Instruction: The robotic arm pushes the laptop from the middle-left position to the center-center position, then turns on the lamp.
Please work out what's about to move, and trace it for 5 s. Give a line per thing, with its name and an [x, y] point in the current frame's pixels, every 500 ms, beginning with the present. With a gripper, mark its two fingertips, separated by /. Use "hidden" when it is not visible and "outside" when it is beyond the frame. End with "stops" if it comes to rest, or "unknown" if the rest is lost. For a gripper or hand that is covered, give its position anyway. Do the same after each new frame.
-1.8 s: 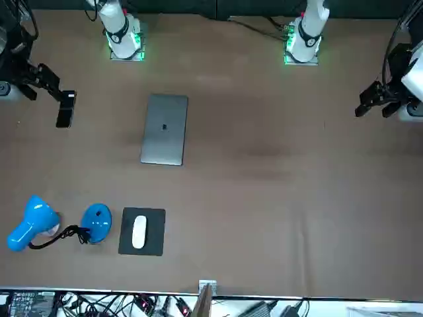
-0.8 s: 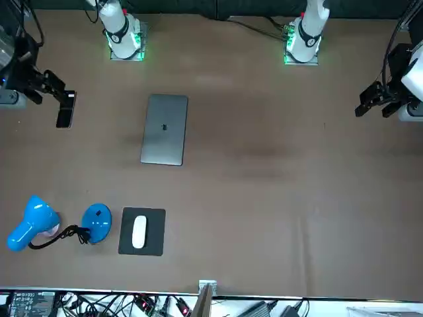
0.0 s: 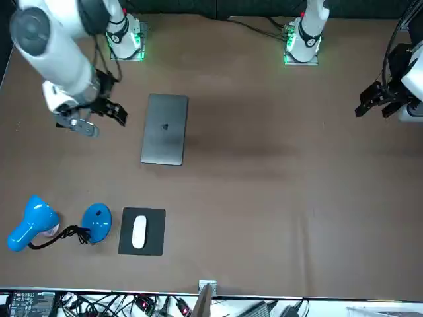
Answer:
closed silver laptop: [165, 129] [165, 129] [165, 129] [165, 129] [165, 129] [165, 129] [163, 129] [162, 129] [160, 129] [152, 129] [142, 129]
left gripper: [124, 125]/[104, 118] [156, 137]/[146, 131] [179, 146]/[175, 143] [186, 152]/[183, 151] [187, 152]/[185, 152] [189, 149]/[186, 149] [187, 148]/[184, 148] [183, 148]/[181, 148] [180, 147]/[177, 147] [171, 148]/[168, 148] [161, 147]/[158, 147]

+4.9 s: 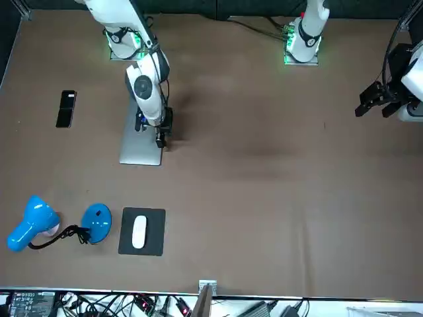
closed silver laptop: [143, 129] [133, 129] [127, 129] stops
left gripper: [163, 147]/[160, 147] [153, 147]/[150, 147] [146, 146]/[143, 146] [145, 148]/[143, 148] [147, 153]/[145, 154] [147, 162]/[145, 163] [139, 184]/[137, 185] [128, 199]/[126, 200] [117, 208]/[115, 209] [109, 214]/[106, 216] [105, 216]/[103, 217]

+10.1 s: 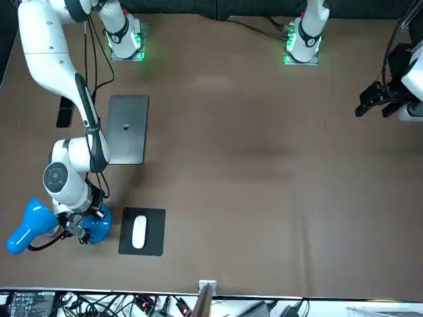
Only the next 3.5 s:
left gripper: [103, 217]/[100, 219] [104, 218]/[101, 219] [112, 210]/[109, 211] [118, 194]/[113, 195] [101, 174]/[84, 175] [85, 157]/[60, 158] [74, 137]/[48, 139] [71, 124]/[44, 125]

